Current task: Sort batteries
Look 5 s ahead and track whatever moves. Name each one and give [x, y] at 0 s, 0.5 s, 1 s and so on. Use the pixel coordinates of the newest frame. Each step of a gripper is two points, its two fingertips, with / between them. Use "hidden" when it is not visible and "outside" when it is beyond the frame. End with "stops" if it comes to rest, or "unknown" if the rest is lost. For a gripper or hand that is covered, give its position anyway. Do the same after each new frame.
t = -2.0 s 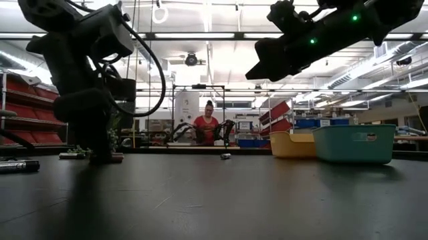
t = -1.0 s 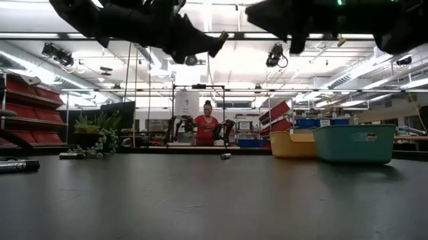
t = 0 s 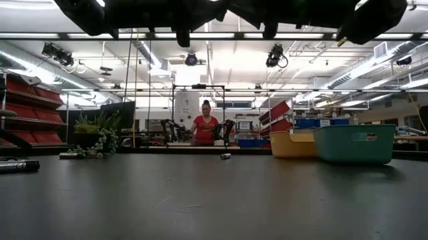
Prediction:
copper and black battery: [223, 9] [222, 19] [221, 28] [269, 62] [316, 95] hidden hidden hidden hidden hidden hidden
left gripper: [223, 11]/[223, 7] [223, 22]/[223, 17] [223, 32]/[223, 28] [206, 71]/[209, 66] [179, 113]/[185, 109] [126, 133]/[139, 134] [66, 106]/[86, 119] [17, 114]/[36, 125] [0, 146]/[12, 146] [0, 157]/[2, 155] [0, 161]/[0, 159]
right gripper: [223, 2]/[222, 7] [221, 10]/[221, 15] [218, 17]/[219, 22] [263, 54]/[266, 58] [317, 100]/[322, 101] [341, 123]/[346, 123] [303, 71]/[308, 73] [288, 54]/[293, 56] [269, 48]/[272, 51] [260, 49]/[263, 52] [259, 49]/[261, 52]

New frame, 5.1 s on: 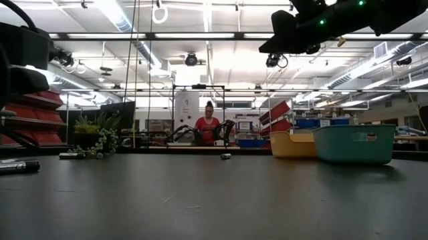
copper and black battery: hidden hidden [13, 152] [80, 126] [204, 98] [260, 34] [270, 29] [268, 34] [275, 41] [305, 39] [308, 30]
left gripper: [0, 162]/[0, 160] [0, 163]/[0, 160] [12, 156]/[19, 154] [83, 131]/[91, 128] [204, 100]/[209, 96] [261, 35]/[262, 30] [270, 30]/[271, 25] [269, 36]/[270, 31] [266, 52]/[267, 47] [251, 89]/[255, 86] [251, 85]/[254, 81]
right gripper: [259, 49]/[261, 52] [259, 49]/[261, 52] [259, 50]/[261, 54] [259, 59]/[262, 63] [267, 76]/[270, 79] [268, 68]/[272, 72] [255, 49]/[266, 52] [255, 45]/[265, 47] [266, 48]/[272, 49] [300, 39]/[304, 42] [303, 31]/[307, 33]

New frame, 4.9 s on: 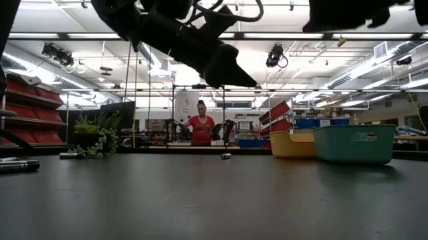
copper and black battery: [309, 28] [304, 38] [299, 48] hidden hidden hidden hidden hidden hidden hidden hidden
left gripper: [254, 87]/[257, 83] [240, 76]/[243, 73] [227, 66]/[229, 63] [215, 74]/[218, 70] [184, 84]/[188, 81] [148, 99]/[152, 96] [116, 121]/[121, 118] [85, 143]/[91, 139] [72, 153]/[78, 150] [71, 156]/[76, 153] [70, 159]/[75, 157]
right gripper: [303, 28]/[307, 31] [302, 41]/[306, 42] [301, 53]/[305, 52] [332, 101]/[337, 100] [324, 106]/[329, 104] [288, 81]/[291, 79] [260, 65]/[262, 66] [231, 48]/[233, 52] [219, 43]/[221, 48] stops

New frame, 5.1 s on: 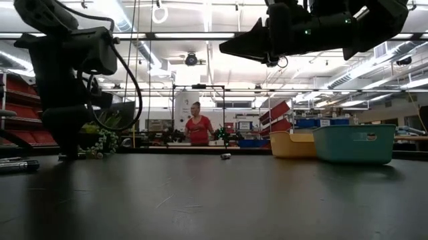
slim silver and black battery: [72, 156] [109, 128] [194, 60] [199, 53] [204, 47] [213, 59] [248, 104] hidden hidden hidden hidden
left gripper: [70, 159]/[74, 157] [108, 131]/[112, 128] [195, 63]/[197, 59] [200, 55]/[202, 51] [205, 48]/[206, 44] [202, 63]/[205, 56] [195, 81]/[199, 74] [170, 96]/[175, 91] [133, 113]/[138, 110] [96, 131]/[102, 129] [84, 143]/[97, 142]
right gripper: [219, 47]/[221, 51] [221, 57]/[223, 63] [212, 28]/[213, 38] [207, 28]/[208, 36] [201, 27]/[203, 35] [207, 52]/[209, 57] [244, 103]/[248, 106] [257, 114]/[263, 116] [244, 93]/[249, 97] [231, 72]/[235, 77] [233, 66]/[236, 71]

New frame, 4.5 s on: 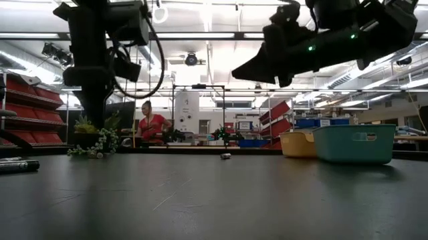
dark cylindrical battery: [90, 156] [90, 156] [90, 156] [89, 156] [87, 156] [85, 156] [84, 156] [83, 154] [96, 141] [167, 117] [226, 93]
left gripper: [96, 131]/[102, 129] [84, 143]/[97, 142] [76, 152]/[93, 151] [77, 155]/[93, 154] [79, 157]/[92, 155] [78, 159]/[91, 157] [79, 159]/[89, 157] [79, 157]/[87, 155] [93, 145]/[99, 144] [165, 121]/[172, 119] [227, 93]/[233, 89]
right gripper: [231, 72]/[235, 77] [233, 66]/[236, 71] [233, 62]/[236, 67] [233, 62]/[236, 67] [233, 61]/[236, 67] [233, 61]/[236, 67] [233, 61]/[236, 67] [233, 61]/[236, 67] [234, 66]/[237, 71] [242, 90]/[245, 93] [249, 104]/[252, 108]

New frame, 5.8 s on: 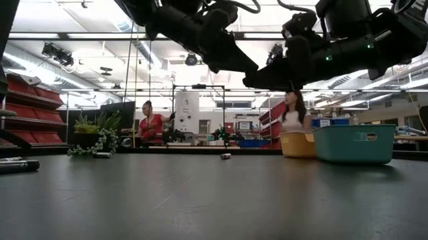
dark cylindrical battery: [251, 75] [249, 75] [252, 83] [285, 101] [322, 109] hidden hidden hidden hidden hidden hidden
silver and black battery: [225, 157] [225, 157] [225, 157] [225, 157] [225, 157] [225, 157] [225, 157] [225, 157] [225, 157] hidden [240, 135]
left gripper: [253, 73]/[257, 68] [249, 73]/[254, 67] [230, 74]/[236, 68] [198, 88]/[205, 84] [176, 111]/[183, 107] [184, 122]/[189, 118] [215, 131]/[220, 126] [237, 145]/[243, 138] [231, 159]/[221, 156] [231, 159]/[224, 157] [242, 139]/[244, 134]
right gripper: [243, 81]/[249, 85] [242, 78]/[247, 82] [249, 88]/[252, 92] [285, 107]/[289, 111] [323, 111]/[329, 116] [292, 91]/[299, 96] [252, 69]/[257, 73] [261, 72]/[263, 75] [268, 69]/[270, 73] [267, 70]/[270, 74] [270, 73]/[272, 77]

